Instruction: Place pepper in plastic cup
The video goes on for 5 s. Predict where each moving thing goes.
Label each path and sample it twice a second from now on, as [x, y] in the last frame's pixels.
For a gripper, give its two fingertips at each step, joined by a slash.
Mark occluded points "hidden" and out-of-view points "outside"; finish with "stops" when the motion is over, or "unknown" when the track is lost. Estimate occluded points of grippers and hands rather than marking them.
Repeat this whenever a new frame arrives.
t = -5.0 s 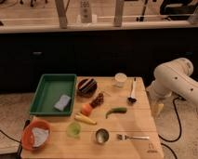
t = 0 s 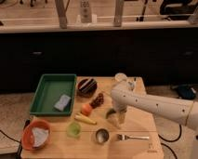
green chili pepper: [116, 111] [116, 111] [116, 111] [116, 111] [116, 111] [116, 111] [116, 111] [116, 111] [116, 112] [115, 113] [112, 109]
robot's right gripper: [121, 123]/[113, 105] [119, 122]/[113, 107] [117, 119]/[114, 110] [116, 115]/[115, 113] [112, 114]/[111, 112] [116, 117]/[111, 106] [121, 119]/[114, 101] [122, 120]/[116, 102] [122, 117]/[119, 108] [120, 111]/[119, 110] [116, 107]/[116, 106]

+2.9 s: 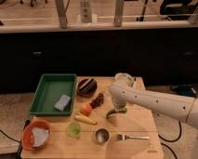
green chili pepper: [116, 111] [116, 111] [116, 112] [116, 113] [112, 110] [110, 110] [105, 111] [100, 113] [96, 115] [91, 117] [86, 119]
robot's right gripper: [121, 119]/[113, 101] [122, 120]/[115, 102] [123, 118]/[119, 106] [120, 112]/[120, 111] [117, 108]/[117, 107] [115, 108]/[115, 107] [110, 108]/[109, 107] [104, 109]/[103, 108] [98, 113]/[97, 112] [90, 118]/[89, 117] [83, 119]/[82, 118]

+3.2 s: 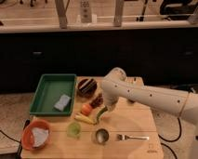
green chili pepper: [103, 111] [99, 114] [94, 116] [89, 118] [84, 120] [80, 122] [75, 125] [70, 127] [66, 129] [65, 129] [64, 129]
robot's right gripper: [108, 109]/[107, 107] [102, 111]/[101, 110] [95, 116]/[94, 115] [88, 119]/[87, 118] [80, 120]/[79, 119] [77, 122]/[75, 121] [75, 123]/[72, 121] [77, 127]/[67, 118] [77, 129]/[64, 117] [73, 127]/[66, 121] [70, 127]/[63, 121]

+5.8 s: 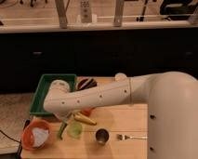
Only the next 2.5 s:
green chili pepper: [63, 128] [65, 127] [70, 129] [70, 129] [70, 131] [70, 131]
robot's right gripper: [67, 123]/[65, 121] [68, 121]/[67, 120] [75, 125]/[71, 121] [82, 130]/[67, 117] [83, 131]/[66, 116] [82, 131]/[65, 117]

